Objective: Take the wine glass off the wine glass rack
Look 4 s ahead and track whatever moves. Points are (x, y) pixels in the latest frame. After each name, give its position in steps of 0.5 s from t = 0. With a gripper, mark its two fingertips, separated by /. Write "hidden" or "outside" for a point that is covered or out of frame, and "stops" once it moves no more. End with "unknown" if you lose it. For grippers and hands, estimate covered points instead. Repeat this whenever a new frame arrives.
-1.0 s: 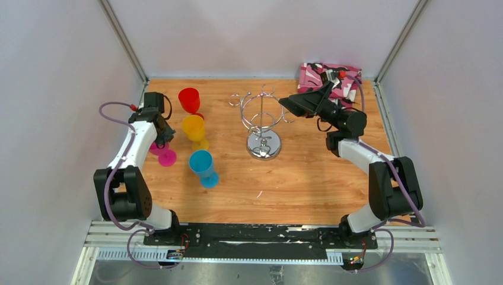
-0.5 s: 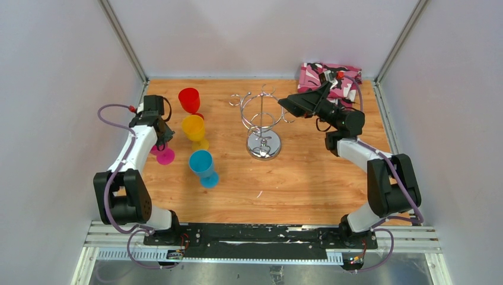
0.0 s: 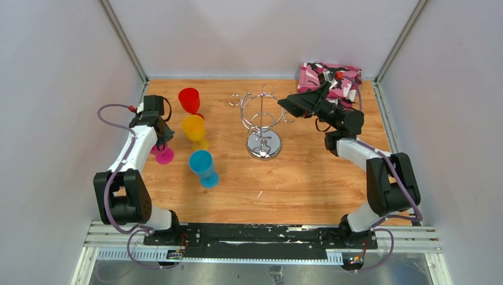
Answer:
robot's left gripper: (163, 142)/(166, 139) (159, 139)/(167, 134) (149, 129)/(158, 123) (126, 108)/(141, 97) (135, 92)/(155, 89) (162, 117)/(179, 117) (189, 120)/(206, 120) (164, 120)/(183, 117) (167, 120)/(186, 118)
robot's right gripper: (288, 96)/(279, 100) (287, 96)/(278, 100) (287, 96)/(278, 100) (285, 97)/(277, 101) (290, 87)/(306, 80) (303, 129)/(331, 125) (321, 129)/(351, 127) (327, 128)/(358, 127) (331, 129)/(362, 129)

